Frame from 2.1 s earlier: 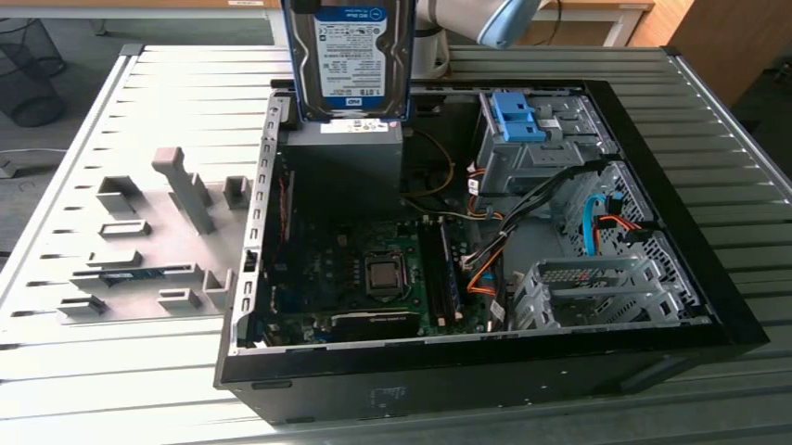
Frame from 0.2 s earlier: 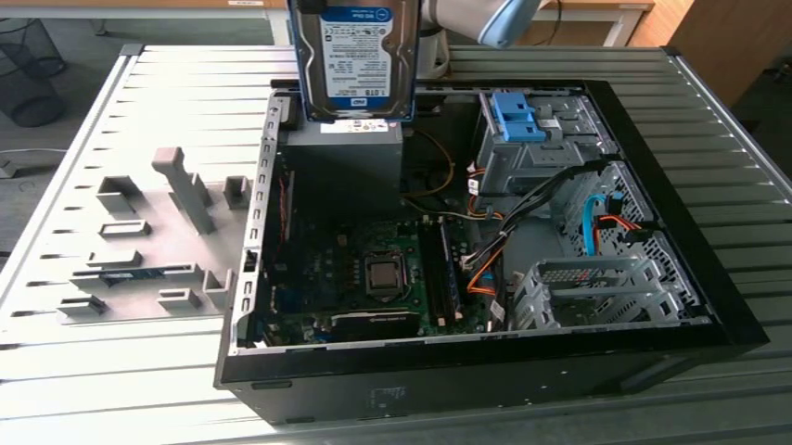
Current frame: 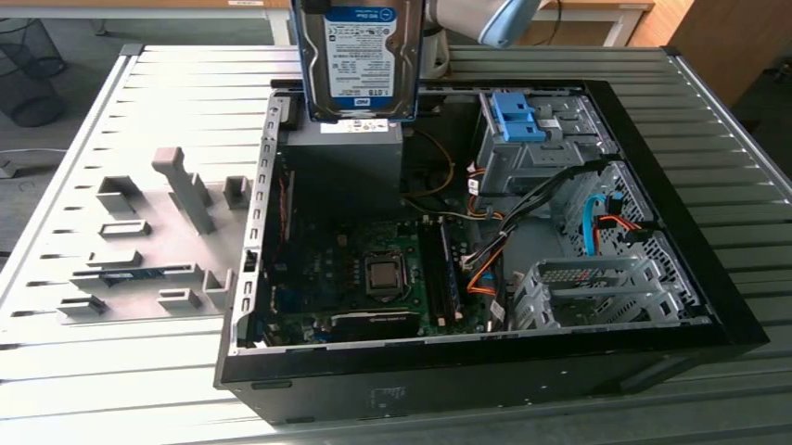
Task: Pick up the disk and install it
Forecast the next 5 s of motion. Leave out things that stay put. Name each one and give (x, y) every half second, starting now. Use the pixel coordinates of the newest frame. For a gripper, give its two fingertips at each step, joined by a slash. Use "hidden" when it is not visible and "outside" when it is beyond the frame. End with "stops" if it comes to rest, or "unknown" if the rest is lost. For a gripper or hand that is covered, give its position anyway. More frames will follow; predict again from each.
hard disk in blue caddy: (360, 44) (371, 44) (377, 44) (380, 47) (381, 52) (382, 57) (383, 63) (384, 68) (385, 79) stops
gripper: outside/(324, 14) outside/(336, 14) outside/(346, 14) outside/(347, 14) (347, 2)/(347, 17) (347, 8)/(347, 24) (348, 15)/(348, 32) (348, 25)/(348, 43) (349, 35)/(349, 54) stops

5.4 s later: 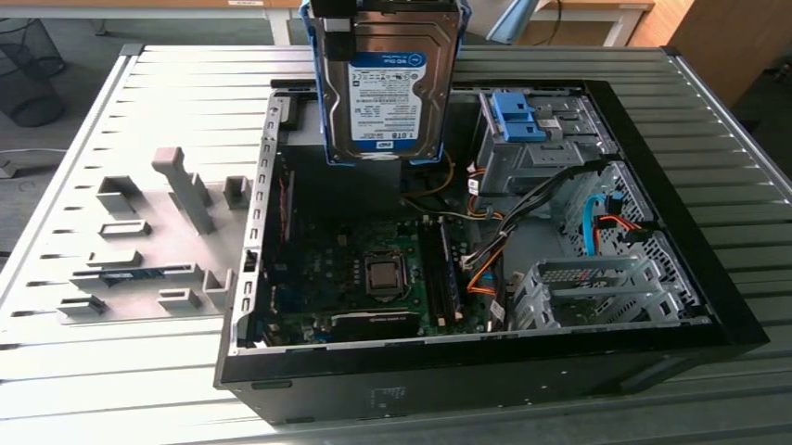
hard disk in blue caddy: (386, 84) (394, 84) (402, 84) (408, 84) (411, 84) (411, 84) (412, 86) (413, 90) (414, 96) (415, 102) (415, 103)
gripper: (349, 41)/(349, 60) (349, 41)/(350, 60) (362, 41)/(363, 60) (374, 41)/(376, 60) (374, 41)/(376, 60) (374, 41)/(376, 60) (374, 42)/(376, 61) (375, 47)/(376, 67) (376, 55)/(377, 75) stops

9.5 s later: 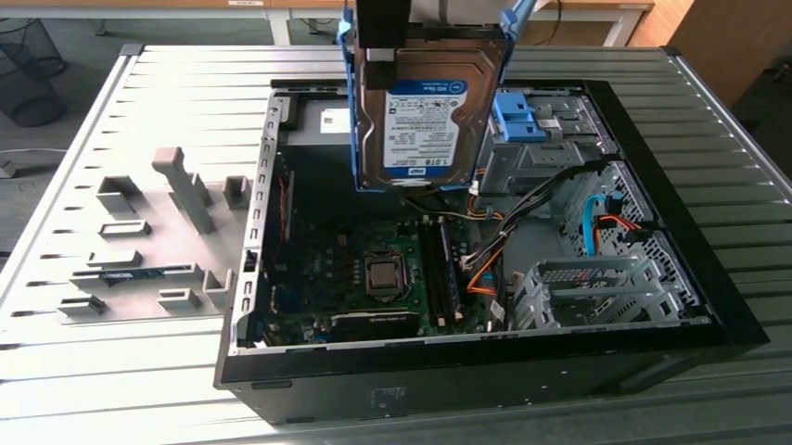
hard disk in blue caddy: (424, 110) (426, 122) (428, 135) (431, 148) (434, 159) (447, 159) (469, 160) (499, 164) (522, 169) (541, 174) (560, 179)
gripper: (385, 65)/(387, 87) (386, 76)/(389, 98) (388, 90)/(391, 114) (390, 104)/(393, 130) (392, 112)/(394, 139) (405, 113)/(409, 139) (426, 113)/(431, 139) (467, 115)/(474, 142) (471, 127)/(479, 154) (483, 137)/(492, 166) (508, 140)/(518, 169)

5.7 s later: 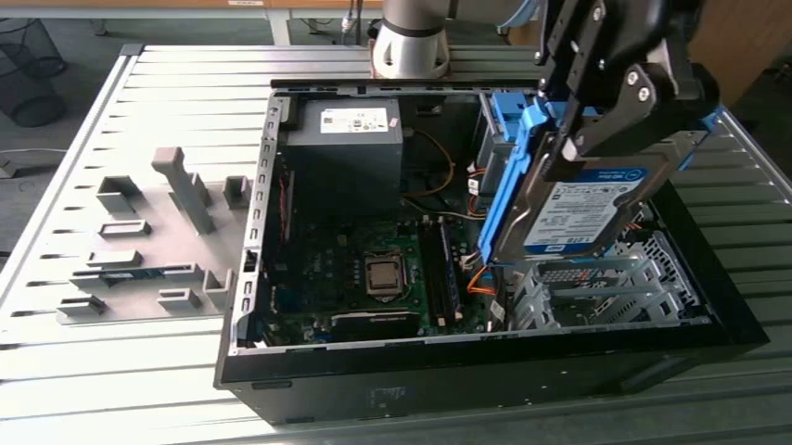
hard disk in blue caddy: (587, 187) (593, 187) (605, 187) (628, 188) (637, 191) (642, 194) (648, 198) (653, 201) stops
gripper: (547, 142)/(559, 171) (551, 143)/(564, 171) (566, 143)/(579, 171) (591, 143)/(605, 171) (598, 147)/(614, 174) (604, 151)/(619, 179) (608, 156)/(623, 184) (614, 158)/(630, 186) stops

